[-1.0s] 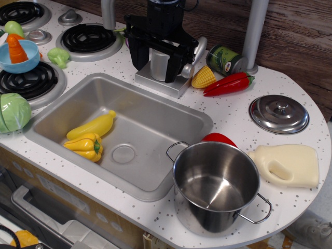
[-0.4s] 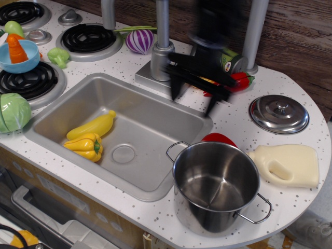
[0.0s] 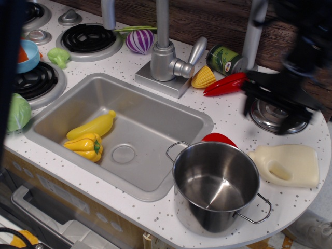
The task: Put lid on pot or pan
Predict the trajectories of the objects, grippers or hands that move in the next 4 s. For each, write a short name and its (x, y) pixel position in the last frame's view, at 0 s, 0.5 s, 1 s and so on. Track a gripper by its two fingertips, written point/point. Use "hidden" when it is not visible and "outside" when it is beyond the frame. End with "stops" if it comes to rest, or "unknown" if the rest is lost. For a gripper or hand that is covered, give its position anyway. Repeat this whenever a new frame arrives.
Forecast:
steel pot lid: (280, 114) (280, 114) (280, 114) (279, 114) (271, 113) (270, 105) (262, 81) (246, 109) (230, 137)
black robot gripper: (245, 116)/(279, 134) (266, 105)/(298, 119) (266, 99)/(297, 112) (260, 102)/(290, 113) (264, 107)/(277, 113) (264, 99)/(278, 103) (255, 74)/(271, 80) (239, 101)/(256, 108) (222, 128)/(241, 135)

